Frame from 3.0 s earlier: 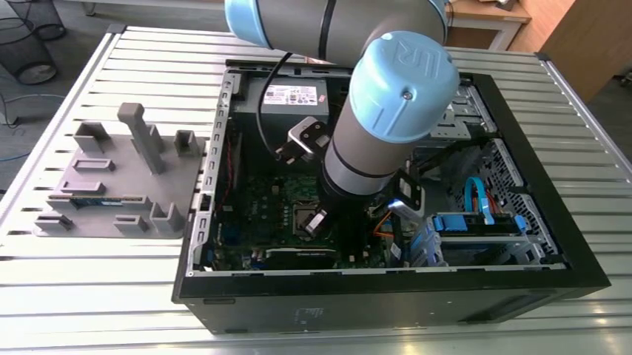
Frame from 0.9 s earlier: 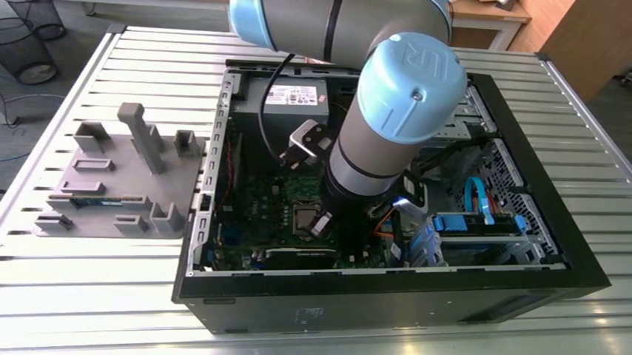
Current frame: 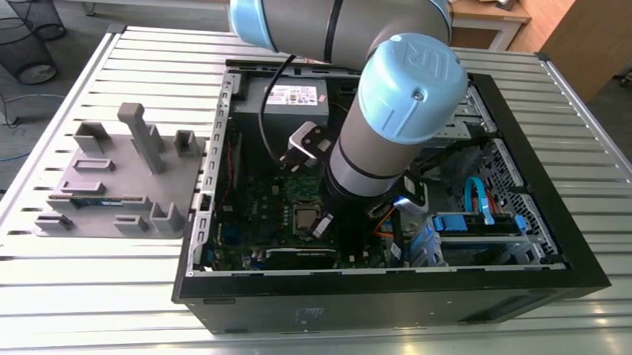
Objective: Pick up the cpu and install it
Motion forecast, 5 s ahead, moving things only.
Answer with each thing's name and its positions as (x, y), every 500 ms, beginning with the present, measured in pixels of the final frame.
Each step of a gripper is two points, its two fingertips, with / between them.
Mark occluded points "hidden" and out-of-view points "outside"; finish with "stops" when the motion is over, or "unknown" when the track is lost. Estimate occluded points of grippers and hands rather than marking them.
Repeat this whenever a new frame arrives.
gripper: (331, 229)/(331, 229) (331, 230)/(331, 230) (331, 230)/(331, 231) (331, 231)/(331, 231) (331, 232)/(330, 233) (331, 231)/(330, 231) (332, 227)/(331, 227) (332, 225)/(332, 226) (324, 225)/(324, 225) (319, 223)/(319, 224) (320, 218)/(320, 218)

